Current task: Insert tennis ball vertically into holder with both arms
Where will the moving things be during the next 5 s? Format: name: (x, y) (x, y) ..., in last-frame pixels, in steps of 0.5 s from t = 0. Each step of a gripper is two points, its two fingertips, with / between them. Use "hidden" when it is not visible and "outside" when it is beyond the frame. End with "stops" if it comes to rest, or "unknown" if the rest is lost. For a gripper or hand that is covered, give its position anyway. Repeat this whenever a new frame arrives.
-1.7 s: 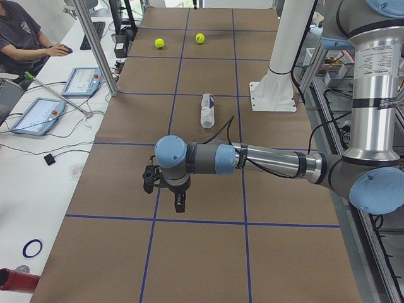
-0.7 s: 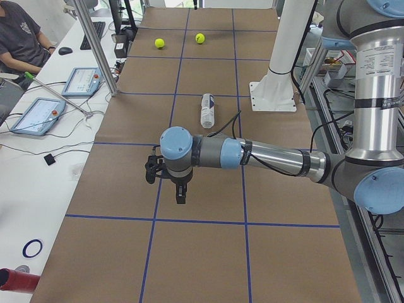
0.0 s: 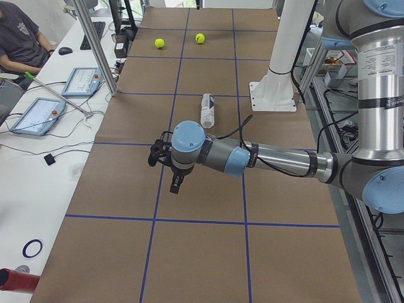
robot's left gripper: (175, 188)/(183, 167) (169, 165)/(180, 149) (164, 129)/(177, 117) (174, 104)/(188, 96) (180, 93)/(195, 88) (189, 90)/(203, 86) (194, 90)/(208, 87) (195, 88)/(210, 87) (197, 90)/(212, 91) (200, 93)/(214, 94) (200, 95)/(214, 97)

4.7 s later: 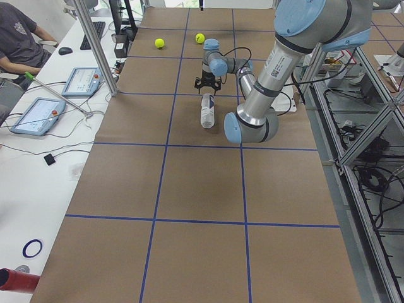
clear tennis ball can with white label: (207, 110) (207, 110) (207, 110) (207, 110) (207, 110) (206, 110) (205, 102) (204, 93) (201, 85) (196, 79) (195, 77)
robot's left gripper: (200, 94)/(214, 95) (200, 96)/(214, 98) (200, 98)/(214, 100) (200, 98)/(213, 100) (199, 98)/(213, 100) (200, 99)/(213, 101) (201, 99)/(212, 100) (198, 85)/(210, 87) (195, 66)/(207, 67) (187, 60)/(198, 59) (184, 58)/(195, 56)

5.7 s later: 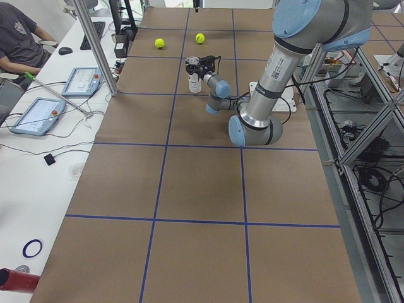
yellow tennis ball: (200, 39) (200, 39) (200, 39) (200, 39) (200, 39) (200, 39) (200, 39) (200, 39) (197, 39) (190, 42) (187, 46)
robot's right gripper: (197, 13)/(195, 9) (197, 16)/(193, 12) (197, 18)/(193, 14) (197, 21)/(193, 17) (198, 32)/(197, 27) (200, 38)/(199, 32) (201, 40)/(199, 34) (200, 41)/(199, 37) (197, 40)/(197, 37) (188, 42)/(190, 40) (185, 46)/(188, 44)

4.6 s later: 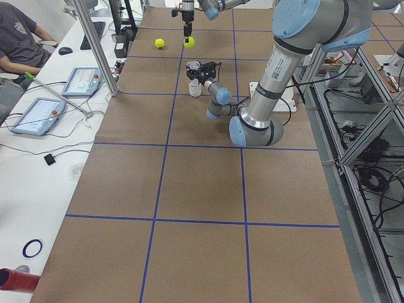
yellow tennis ball: (189, 42) (187, 46) (189, 51) (191, 56) (193, 63) (194, 74) (195, 85) (195, 92) stops
robot's right gripper: (188, 43)/(189, 41) (185, 46)/(188, 45) (187, 54)/(191, 52) (189, 59)/(193, 57) (190, 61)/(194, 59) (190, 61)/(195, 58) (190, 61)/(195, 57) (184, 49)/(189, 46) (171, 35)/(174, 30) (159, 37)/(163, 30) (158, 43)/(163, 36)

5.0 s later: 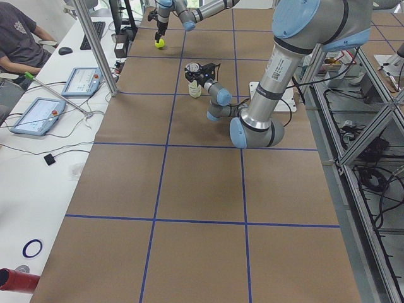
yellow tennis ball: (160, 44) (159, 43) (159, 43) (160, 42) (168, 42) (177, 42) (184, 44) (189, 49) (193, 55) (195, 62) (195, 72)
robot's right gripper: (158, 43)/(163, 36) (159, 45)/(164, 38) (160, 45)/(163, 40) (158, 43)/(161, 38) (160, 37)/(164, 34) (175, 39)/(180, 36) (184, 44)/(189, 42) (189, 48)/(194, 46) (195, 55)/(200, 53) (194, 59)/(199, 57) (192, 61)/(197, 59)

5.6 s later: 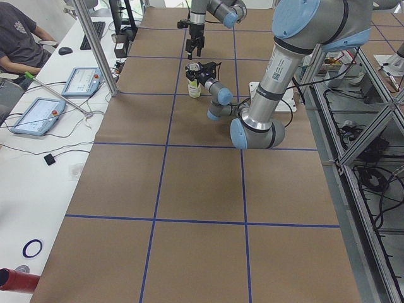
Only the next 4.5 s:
robot's left gripper: (186, 68)/(198, 64) (187, 63)/(200, 58) (188, 66)/(201, 61) (167, 82)/(179, 75) (140, 111)/(150, 101) (120, 145)/(130, 131) (126, 173)/(133, 155) (140, 182)/(146, 163) (169, 190)/(168, 169) (180, 198)/(177, 177)
robot's right gripper: (190, 60)/(198, 57) (190, 58)/(198, 55) (186, 48)/(195, 46) (183, 37)/(189, 34) (177, 29)/(182, 25) (175, 25)/(179, 19) (178, 17)/(181, 11) (183, 12)/(184, 7) (189, 9)/(189, 3) (194, 9)/(194, 4)

